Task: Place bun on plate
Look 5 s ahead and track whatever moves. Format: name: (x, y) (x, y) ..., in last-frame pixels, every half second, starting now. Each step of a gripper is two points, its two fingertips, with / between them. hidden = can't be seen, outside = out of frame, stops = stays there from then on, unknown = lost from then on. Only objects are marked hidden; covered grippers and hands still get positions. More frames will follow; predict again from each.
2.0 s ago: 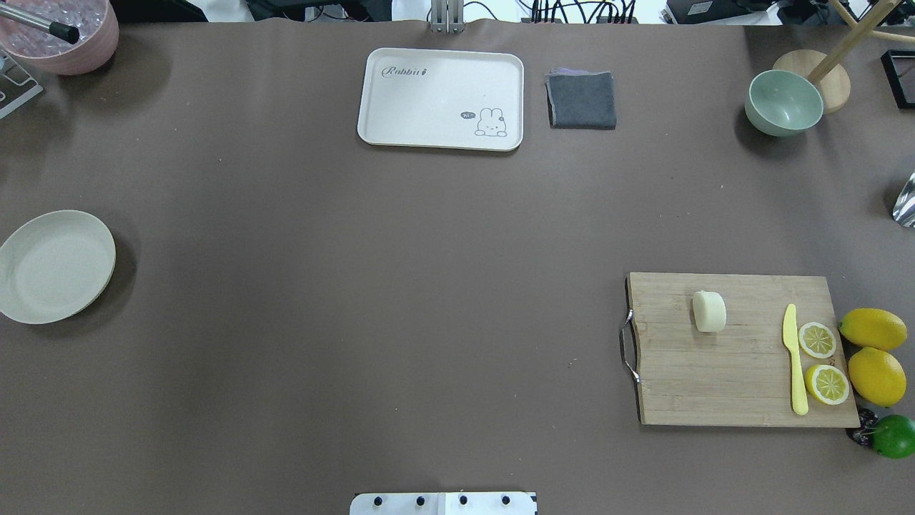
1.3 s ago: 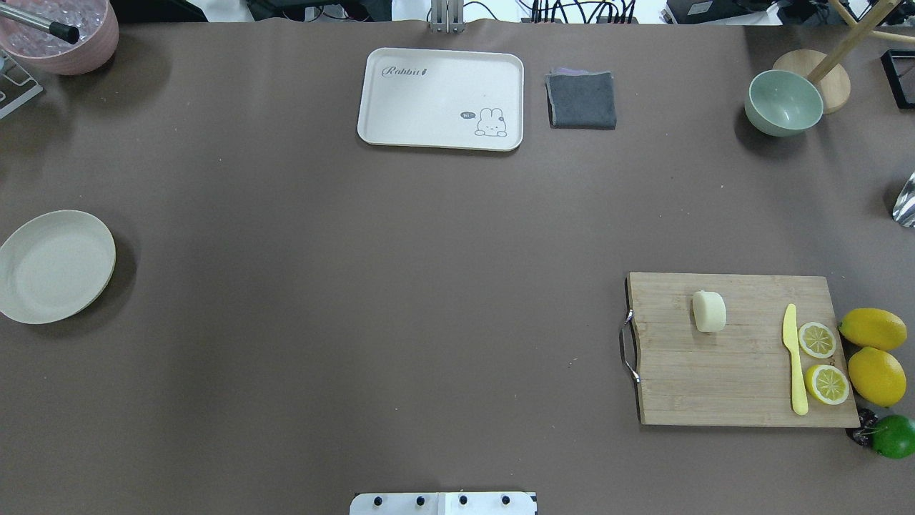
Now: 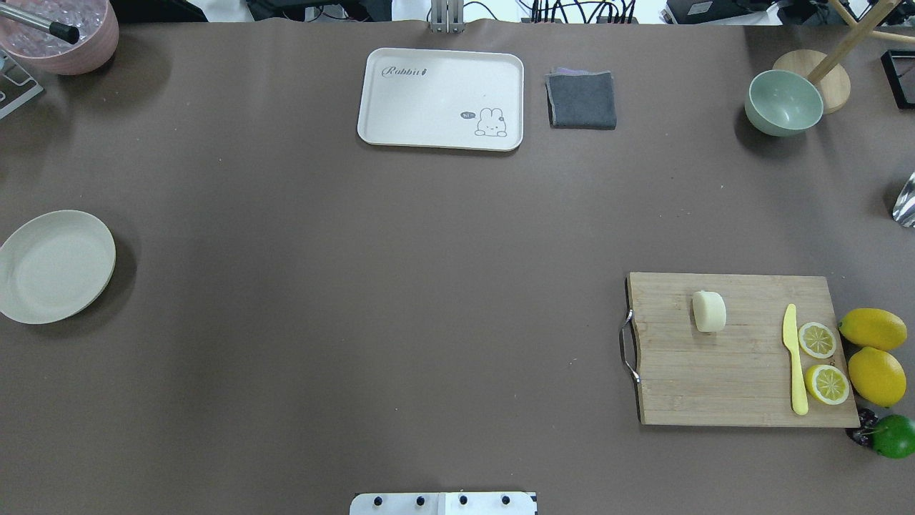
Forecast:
round cream plate: (54, 266) (54, 266) (54, 266) (54, 266) (54, 266) (54, 266) (54, 266) (54, 266) (68, 254) (103, 211) (165, 154)
robot's left gripper: outside outside outside outside outside outside/(21, 206) (5, 211)/(41, 227) (11, 216)/(41, 230) (35, 226)/(39, 228) (50, 189)/(52, 190) (97, 127)/(99, 127)
robot's right gripper: outside outside outside (910, 58)/outside (888, 62)/outside (884, 62)/outside (876, 65)/outside (872, 63)/outside (871, 52)/outside (869, 48)/outside (860, 54)/outside

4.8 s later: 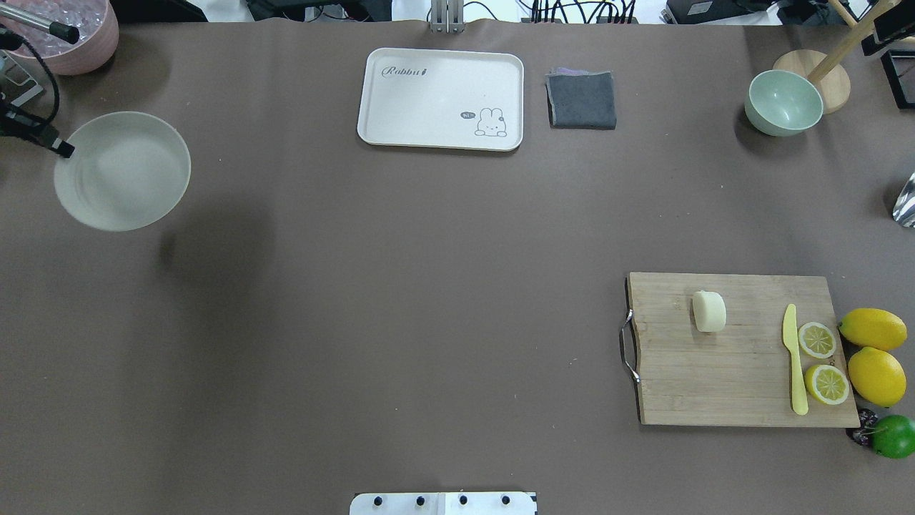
round cream plate: (123, 170) (218, 132) (329, 190) (426, 257) (455, 303) stops
robot's left gripper: (68, 153)/(70, 154) (161, 120)/(163, 120) (289, 176)/(291, 176) (365, 250)/(367, 251) (390, 292)/(401, 293) (370, 269)/(416, 276) (296, 158)/(347, 161) (179, 68)/(230, 73) (129, 36)/(181, 44) (123, 30)/(175, 39) (122, 26)/(174, 38)
robot's right gripper: (866, 50)/outside (853, 58)/(912, 50) (834, 61)/(893, 53) (833, 62)/(891, 54) (840, 71)/(899, 63) (836, 76)/(894, 67) (770, 116)/(821, 104) (702, 179)/(749, 166) (705, 241)/(753, 230) (697, 275)/(746, 269) (686, 288)/(736, 284)

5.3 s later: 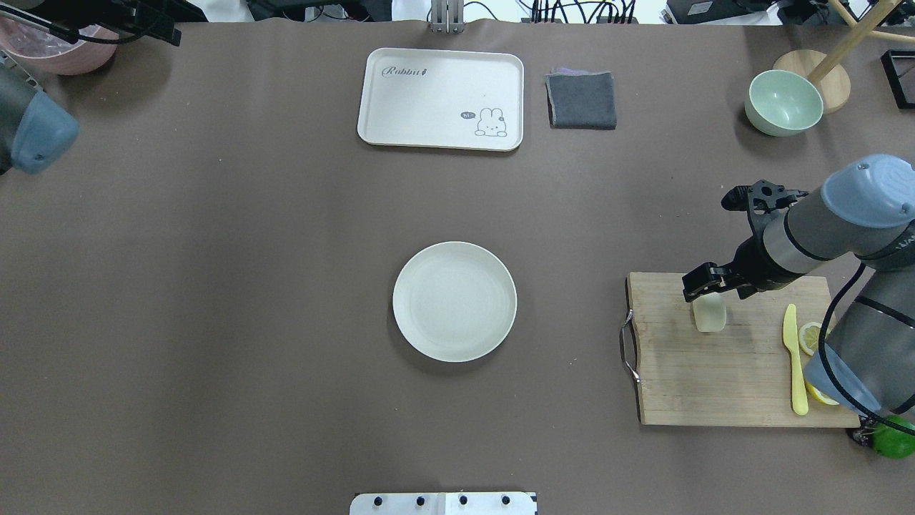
white steamed bun: (709, 310) (708, 310) (703, 308) (643, 227) (539, 190) (495, 233) (451, 277) (440, 287) (435, 290) stops
robot's left gripper: (122, 25)/(176, 38) (123, 21)/(176, 34) (118, 10)/(172, 24) (89, 11)/(145, 23) (82, 20)/(137, 31) (80, 22)/(135, 33) (75, 22)/(131, 32) (56, 8)/(114, 17) outside/(98, 6) outside outside
robot's right gripper: (687, 298)/(737, 296) (688, 310)/(731, 307) (691, 293)/(701, 293) (633, 214)/(641, 213) (525, 187)/(531, 186) (455, 235)/(461, 233) (438, 275)/(444, 273) (427, 290)/(472, 273) (435, 271)/(484, 254) (502, 178)/(552, 167) (635, 85)/(685, 71)

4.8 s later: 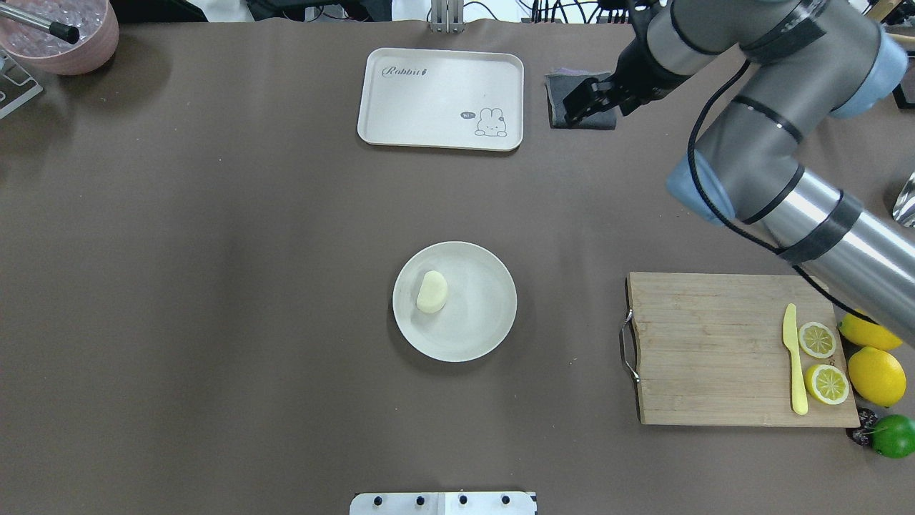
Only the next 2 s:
robot's right gripper: (574, 121)/(624, 109) (716, 62)/(768, 48) (840, 52)/(897, 41) (892, 64)/outside (911, 69)/outside

